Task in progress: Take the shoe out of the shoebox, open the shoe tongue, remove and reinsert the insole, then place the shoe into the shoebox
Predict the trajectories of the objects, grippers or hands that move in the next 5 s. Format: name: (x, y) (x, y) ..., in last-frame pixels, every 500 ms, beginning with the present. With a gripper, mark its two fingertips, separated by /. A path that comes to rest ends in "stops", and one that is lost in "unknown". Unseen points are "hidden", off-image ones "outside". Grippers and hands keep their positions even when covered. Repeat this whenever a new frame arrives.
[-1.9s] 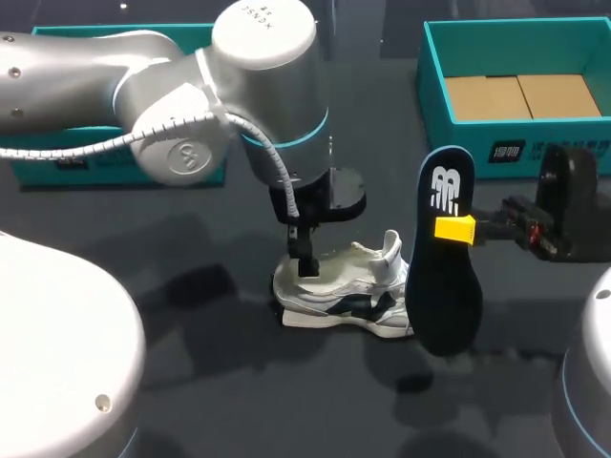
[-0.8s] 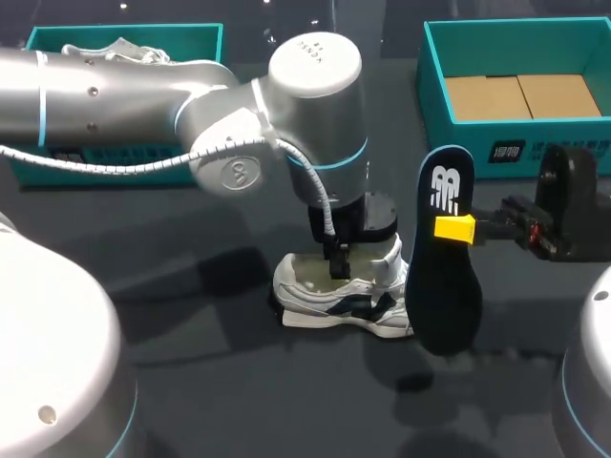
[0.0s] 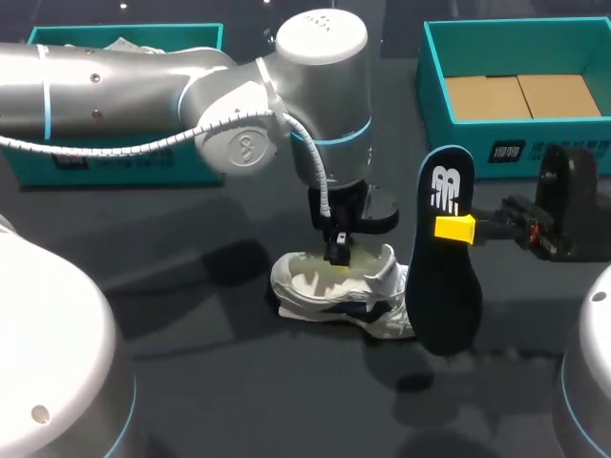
white sneaker: (358, 294) (355, 295) (346, 286) (335, 286) (330, 288) (330, 295) (332, 299) stops
robot's left gripper: (344, 269)/(343, 271) (348, 265)/(348, 266) (339, 248)/(337, 250) (331, 242)/(328, 243) (339, 252)/(336, 252) (338, 261)/(336, 261) (343, 272)/(341, 272) (370, 259)/(338, 260) (373, 220)/(320, 232) (373, 189)/(323, 208) (358, 176)/(316, 201)

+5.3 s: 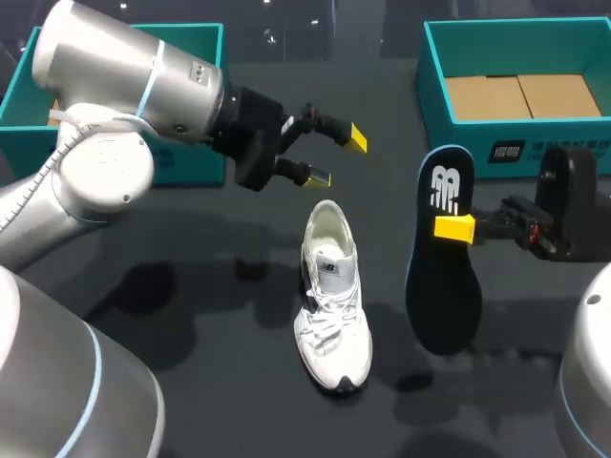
black and blue insole: (444, 254) (438, 229) (424, 211) (410, 193) (395, 176) (385, 169) (375, 162) (362, 156) (344, 153) (325, 150) (316, 141)
robot's left gripper: (362, 151)/(330, 181) (351, 126)/(329, 163) (339, 124)/(322, 164) (342, 115)/(328, 159) (352, 125)/(337, 168) (352, 135)/(346, 160) (358, 139)/(354, 157) (363, 144)/(359, 159) (360, 151)/(359, 153) (328, 148)/(328, 152) (310, 146)/(309, 150)
robot's right gripper: (433, 229)/(432, 227) (427, 193)/(426, 193) (413, 167)/(413, 168) (392, 136)/(392, 137) (382, 133)/(382, 135) (360, 117)/(360, 119) (355, 119)/(355, 121) (352, 120)/(352, 122) (353, 119)/(353, 125) (383, 109)/(378, 149) (391, 109)/(385, 156)

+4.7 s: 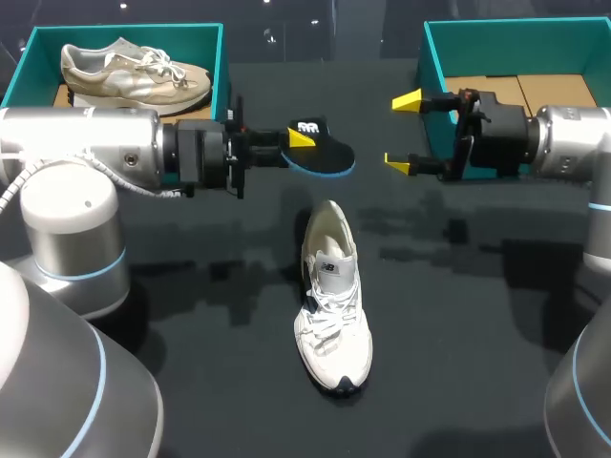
black and blue insole: (318, 149) (314, 135) (310, 121) (306, 108) (305, 125) (311, 151) (319, 169) (327, 173) stops
robot's left gripper: (314, 148)/(314, 151) (311, 143)/(311, 146) (306, 125)/(306, 128) (305, 120)/(305, 122) (304, 125)/(304, 125) (302, 138)/(302, 137) (314, 158)/(314, 155) (321, 158)/(321, 156) (326, 157)/(326, 154) stops
robot's right gripper: (390, 108)/(384, 155) (391, 109)/(385, 156) (391, 109)/(385, 156) (391, 109)/(385, 156) (391, 109)/(385, 156) (391, 109)/(385, 156) (391, 109)/(385, 156) (395, 104)/(398, 149) (378, 82)/(399, 124) (342, 78)/(384, 110) (313, 85)/(369, 104)

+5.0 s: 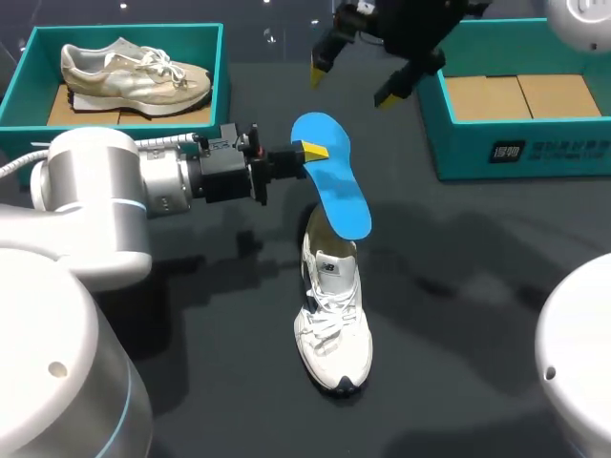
black and blue insole: (331, 174) (331, 174) (331, 174) (331, 174) (331, 174) (331, 174) (329, 170) (324, 162) (318, 153) (311, 144) (305, 125)
robot's left gripper: (326, 157)/(326, 154) (327, 157)/(326, 154) (327, 157)/(327, 154) (327, 157)/(327, 154) (327, 157)/(327, 154) (327, 157)/(327, 154) (327, 157)/(327, 154) (327, 157)/(327, 154) (322, 147)/(322, 145) (306, 131)/(307, 129) (311, 124)/(311, 123)
robot's right gripper: (313, 85)/(369, 104) (284, 96)/(346, 104) (276, 99)/(341, 100) (282, 78)/(346, 87) (309, 73)/(367, 96) (331, 82)/(375, 115) (340, 97)/(369, 136) (352, 109)/(368, 150) (358, 118)/(368, 159) stops

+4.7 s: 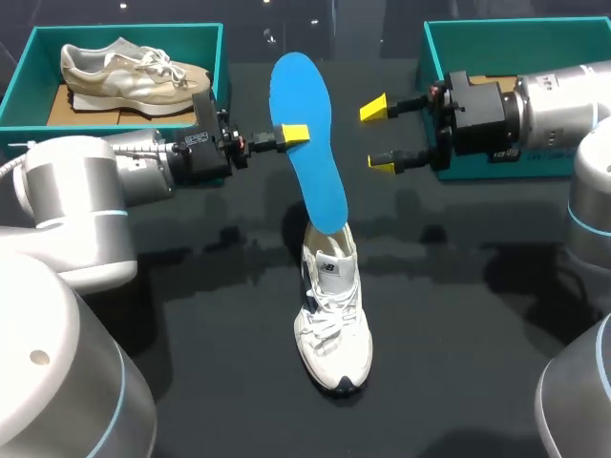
black and blue insole: (308, 139) (303, 115) (289, 91) (276, 94) (277, 110) (283, 122) (292, 132) (310, 131) (326, 130) (334, 130) (338, 127)
robot's left gripper: (307, 134)/(307, 133) (308, 115)/(308, 115) (291, 106)/(292, 107) (277, 112)/(277, 115) (277, 118)/(277, 122) (283, 130)/(282, 134) (285, 133)/(284, 136) (308, 130)/(307, 132) (324, 129)/(324, 132) (332, 127)/(332, 130) (329, 127)/(327, 137)
robot's right gripper: (360, 119)/(367, 160) (359, 119)/(367, 160) (359, 119)/(367, 160) (359, 119)/(367, 160) (360, 119)/(367, 160) (359, 119)/(367, 160) (357, 115)/(363, 157) (348, 128)/(351, 163) (333, 137)/(335, 158) (328, 139)/(329, 150) (331, 143)/(331, 145)

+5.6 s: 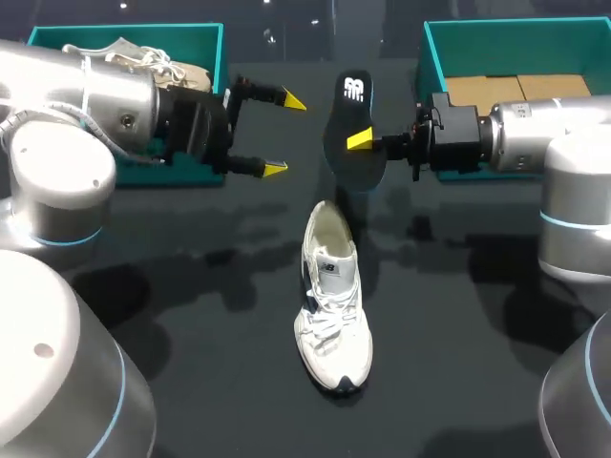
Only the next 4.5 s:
black and blue insole: (354, 133) (365, 125) (364, 136) (357, 140) (353, 148) (347, 154) (342, 155) (334, 156) (331, 156) (327, 156)
robot's left gripper: (301, 112)/(285, 164) (297, 122)/(278, 176) (287, 144)/(270, 195) (283, 176)/(270, 213) (293, 199)/(276, 235) (293, 207)/(283, 247) (295, 217)/(282, 256) (299, 222)/(287, 261) stops
robot's right gripper: (347, 146)/(347, 149) (357, 135)/(357, 137) (356, 148)/(356, 150) (349, 152)/(349, 154) (344, 166)/(344, 167) (339, 181)/(339, 182) (335, 180)/(335, 181) (326, 185)/(326, 185) (324, 185)/(324, 185) (315, 185)/(315, 185)

